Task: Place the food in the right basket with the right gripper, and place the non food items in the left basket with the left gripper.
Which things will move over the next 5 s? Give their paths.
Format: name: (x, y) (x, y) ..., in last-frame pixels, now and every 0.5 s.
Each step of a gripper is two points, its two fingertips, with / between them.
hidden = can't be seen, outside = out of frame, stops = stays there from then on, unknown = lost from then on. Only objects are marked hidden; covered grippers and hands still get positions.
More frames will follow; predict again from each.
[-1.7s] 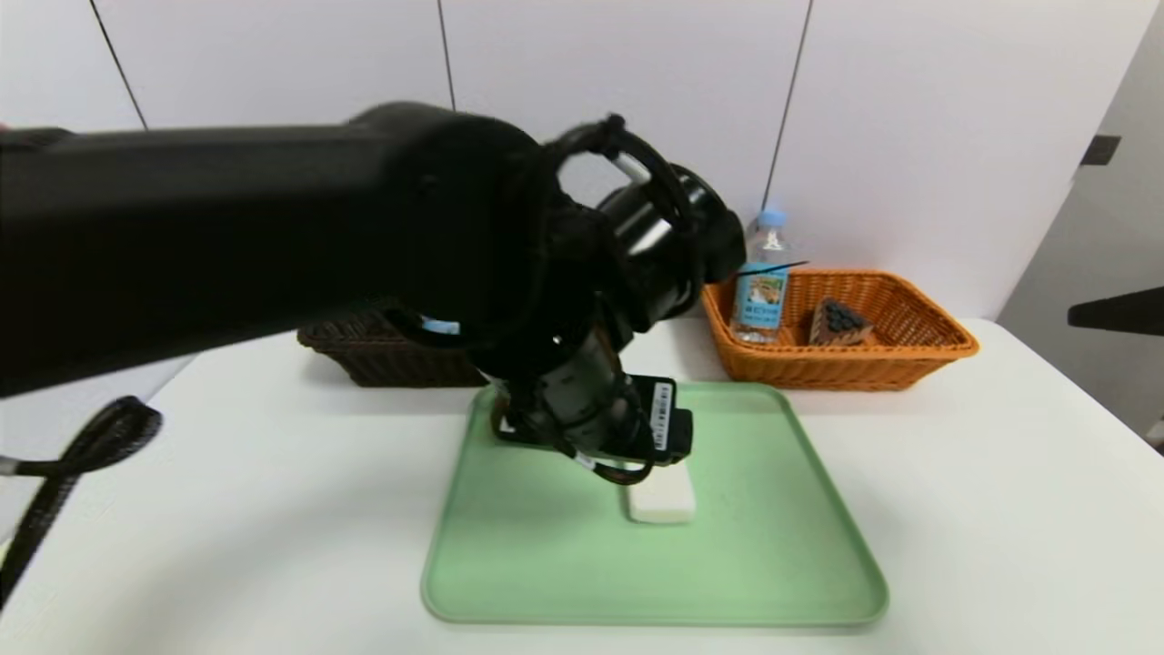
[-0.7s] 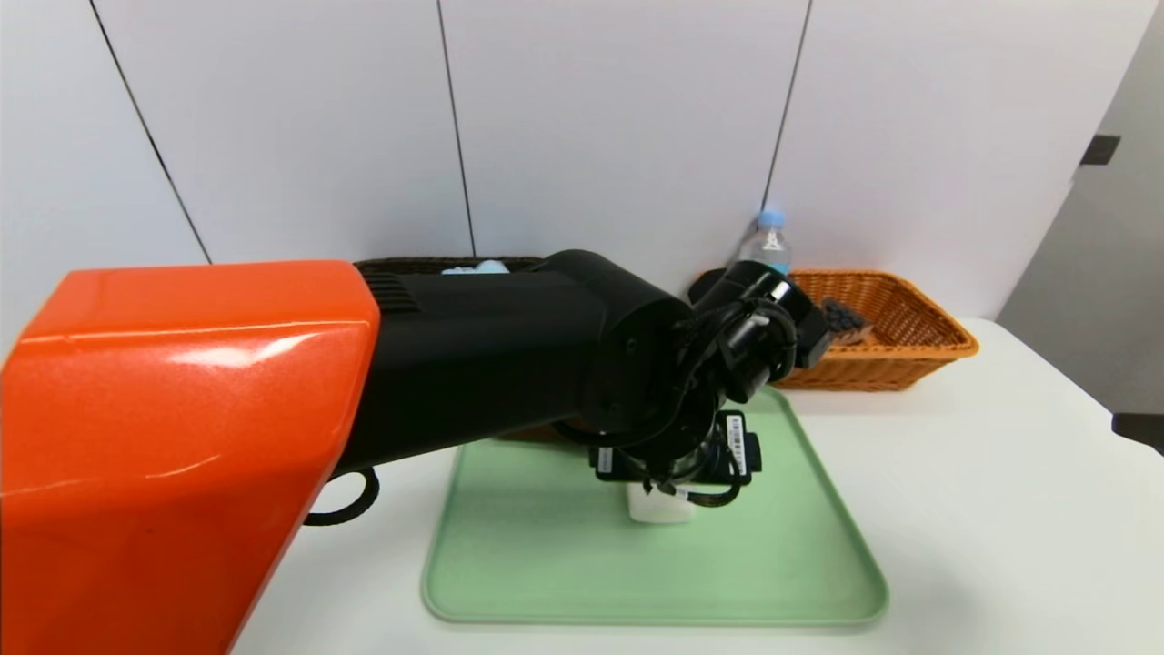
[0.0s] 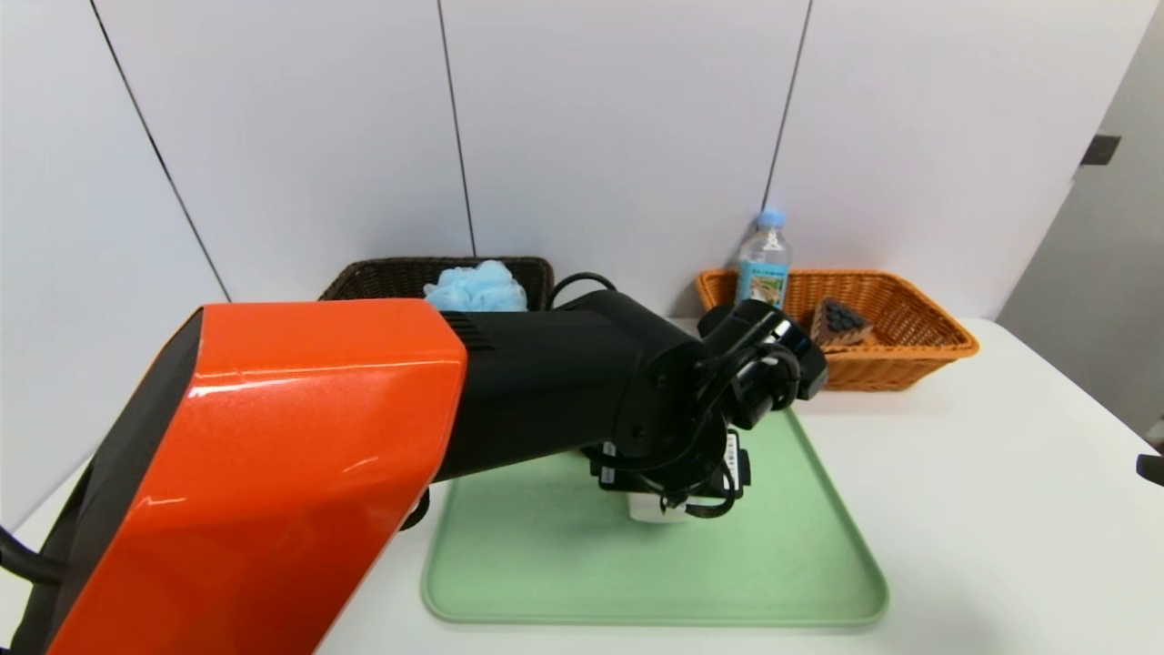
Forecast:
white soap bar: (660, 489) (660, 489) (660, 489) (660, 489) (660, 489) (661, 489) (672, 481) (683, 473) (661, 447) (549, 369) (438, 291)
robot's left gripper: (621, 465)/(718, 471) (616, 468)/(711, 474) (608, 464)/(700, 471) (608, 467)/(700, 477) (609, 467)/(701, 477) (614, 473)/(707, 485) (635, 476)/(689, 482) (645, 468)/(700, 475) (658, 411)/(724, 411) (458, 247)/(515, 240) (359, 217)/(409, 214)
robot's right gripper: (1162, 474)/outside outside outside outside (1162, 480)/outside outside outside outside outside (1143, 474)/outside (1120, 453)/outside

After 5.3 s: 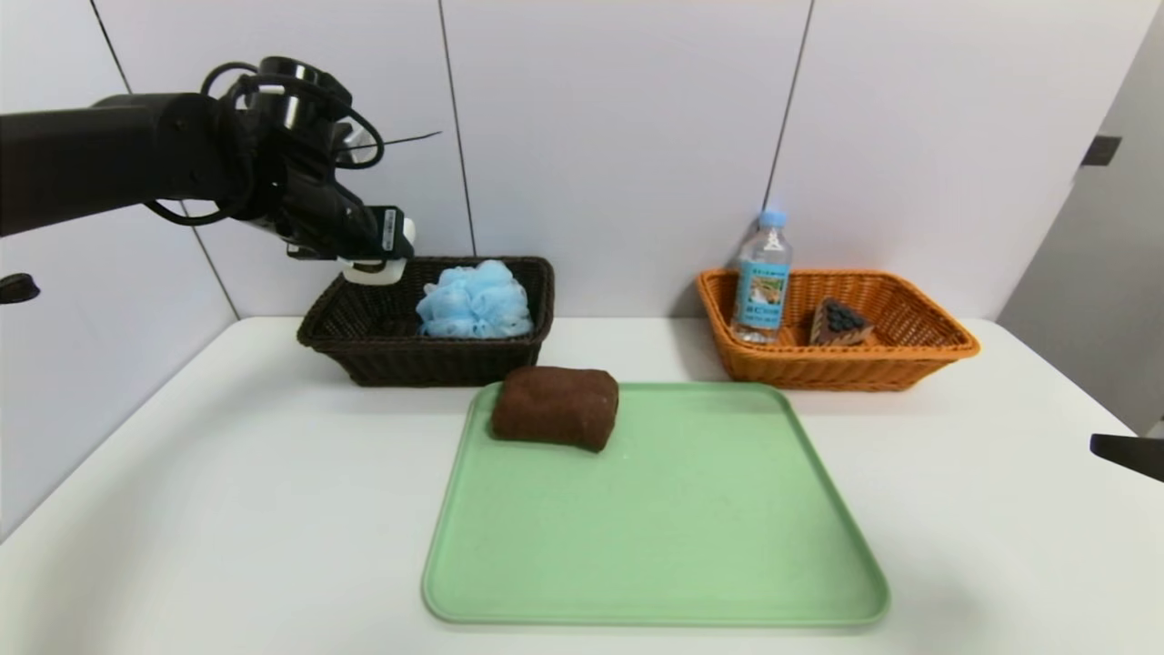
white soap bar: (378, 257) (387, 291) (394, 314) (402, 325) stops
robot's left gripper: (363, 253)/(407, 253) (373, 291)/(414, 291) (381, 307)/(419, 307) (383, 315)/(424, 315) (375, 312)/(433, 311) (350, 242)/(424, 242) (437, 177)/(525, 169) (562, 181)/(679, 138) (595, 315)/(705, 265) (610, 345)/(710, 284) (602, 388)/(682, 311)
robot's right gripper: (1118, 453)/outside (1116, 452)/outside (1115, 452)/outside (1115, 452)/outside (1115, 453)/outside (1116, 456)/outside (1112, 470)/outside (1107, 475)/outside (1103, 490)/outside (1097, 506)/outside (1095, 499)/outside

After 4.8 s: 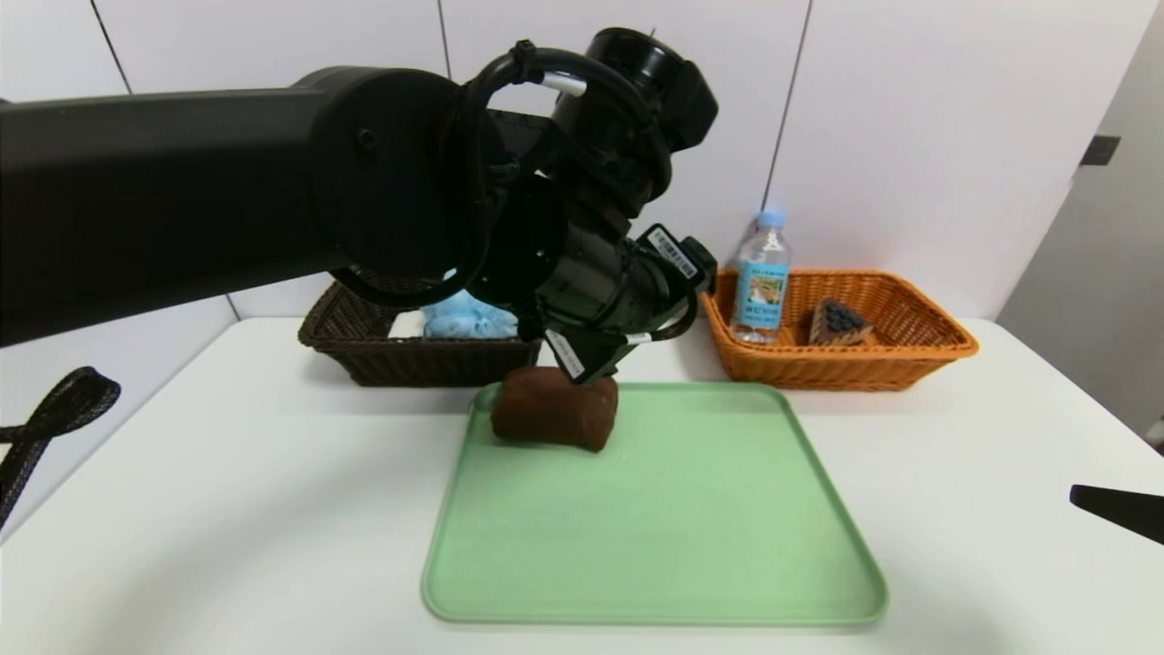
rolled brown towel: (555, 408) (555, 408) (555, 408) (555, 408) (555, 408) (555, 408) (555, 409) (556, 411) (558, 413) (581, 368) (607, 315)
robot's left gripper: (614, 361)/(701, 289) (569, 420)/(642, 344) (548, 427)/(613, 355) (542, 425)/(602, 356) (538, 430)/(597, 365) (537, 432)/(597, 371) (540, 437)/(599, 379) (544, 437)/(599, 383) (565, 414)/(577, 402) (565, 401)/(574, 392) (597, 381)/(607, 369)
robot's right gripper: (1095, 506)/outside (1093, 451)/outside (1074, 427)/outside (1064, 408)/outside stops

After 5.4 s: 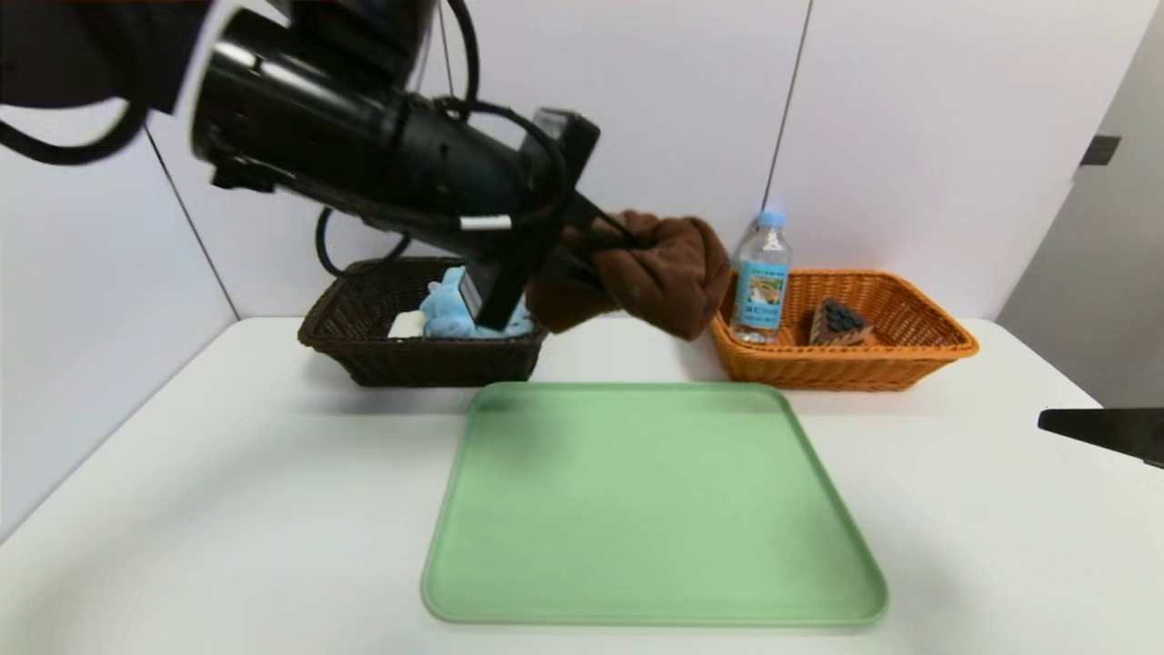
rolled brown towel: (628, 273) (546, 277) (464, 282) (387, 286) (385, 293) (383, 300) stops
robot's left gripper: (630, 280)/(641, 260) (430, 137)/(436, 119) (378, 257)/(388, 248) (382, 282)/(391, 273) (380, 305)/(399, 287) (367, 320)/(409, 281) (343, 227)/(399, 176) (221, 84)/(321, 70) outside/(57, 172) outside outside
robot's right gripper: (1063, 430)/outside (1056, 417)/(1158, 450) (1038, 395)/(1143, 424) (1036, 400)/(1140, 428) (1037, 397)/(1142, 425) (1042, 397)/(1148, 424) (1048, 394)/(1156, 415) (1031, 295)/(1156, 271) (1047, 274)/outside outside outside

